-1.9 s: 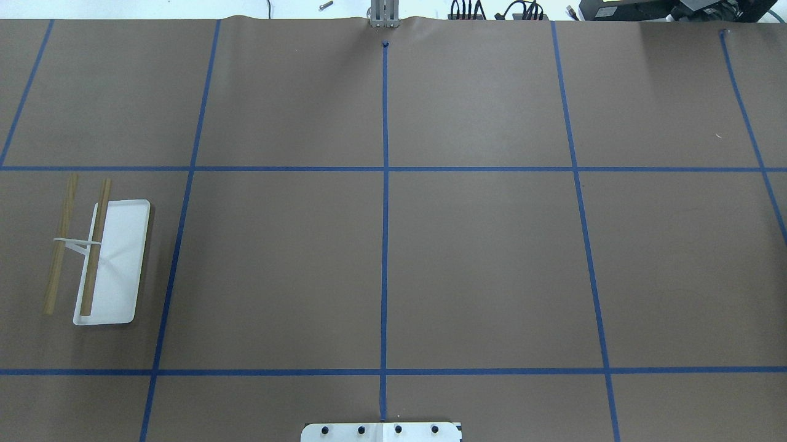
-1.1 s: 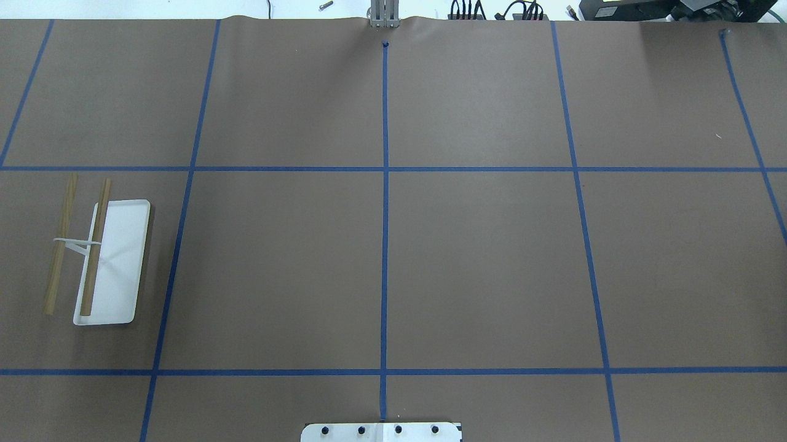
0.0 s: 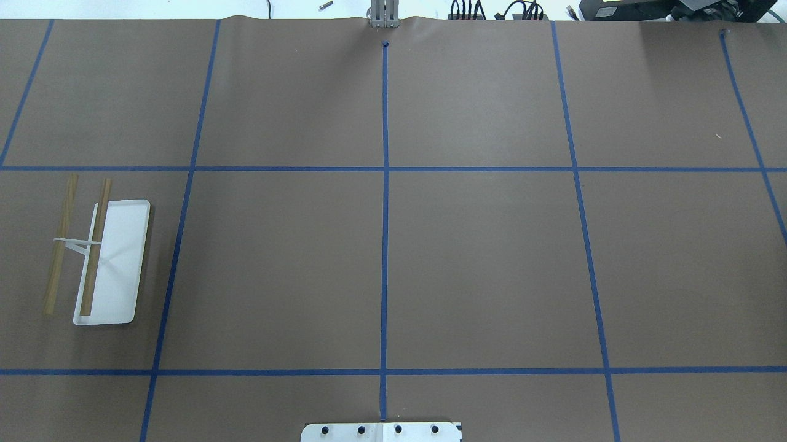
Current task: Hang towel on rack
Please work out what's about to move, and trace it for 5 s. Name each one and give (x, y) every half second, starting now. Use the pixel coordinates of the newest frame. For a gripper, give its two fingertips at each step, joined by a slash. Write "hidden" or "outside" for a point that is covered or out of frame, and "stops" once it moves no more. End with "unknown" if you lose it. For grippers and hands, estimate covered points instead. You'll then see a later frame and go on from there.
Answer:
blue and grey towel: hidden hidden hidden (782, 184) (727, 95) (625, 100) (541, 139) (496, 172) (475, 182) (472, 179) (469, 180)
robot's left gripper: outside outside outside outside outside (100, 95)/(149, 68) (253, 113)/(295, 70) (324, 115)/(356, 63) (377, 147)/(406, 93) (409, 166)/(438, 109) (429, 168)/(456, 107)
robot's right gripper: outside outside outside outside (775, 49)/(777, 48) (660, 52)/(662, 51) (557, 111)/(559, 111) (506, 157)/(508, 157) (497, 159)/(499, 158) stops

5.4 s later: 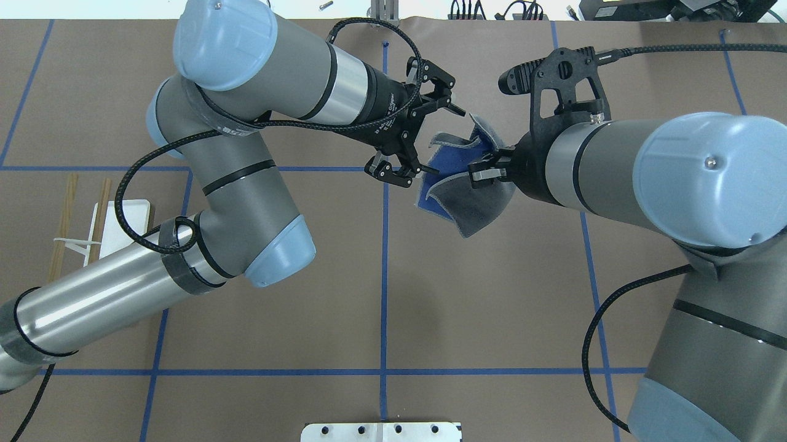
blue and grey towel: (466, 182) (466, 184) (428, 179) (356, 171) (277, 164) (185, 198) (124, 219) (93, 225) (85, 224) (89, 224) (100, 225)
robot's left gripper: (434, 170)/(460, 113) (450, 159)/(460, 137) (442, 135)/(443, 134) (345, 106)/(346, 105) (247, 102)/(248, 101) (140, 147)/(141, 146) (37, 188)/(37, 187) outside outside outside outside
robot's right gripper: (488, 157)/(489, 156) (486, 159)/(488, 158) (484, 166)/(506, 159) (549, 171)/(607, 153) (634, 139)/(697, 121) (661, 125)/(723, 113) (671, 120)/(732, 111) (674, 119)/(735, 112) (675, 118)/(736, 110) (682, 111)/(743, 105) (704, 119)/(768, 113)

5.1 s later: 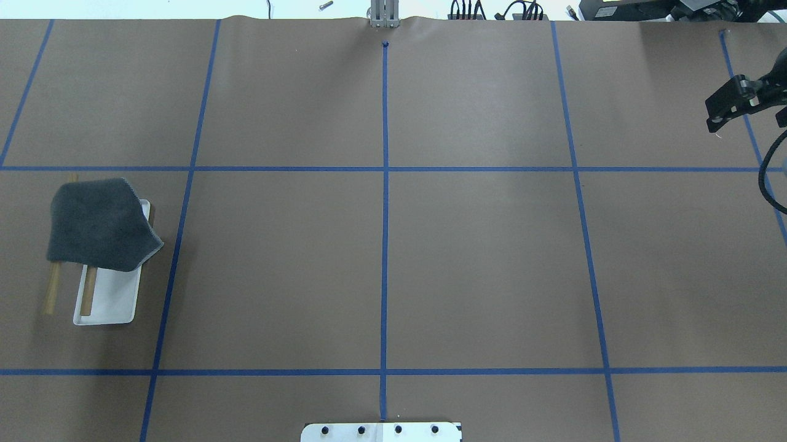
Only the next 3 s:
robot's right gripper: (712, 126)/(776, 121) (762, 128)/outside outside outside outside stops

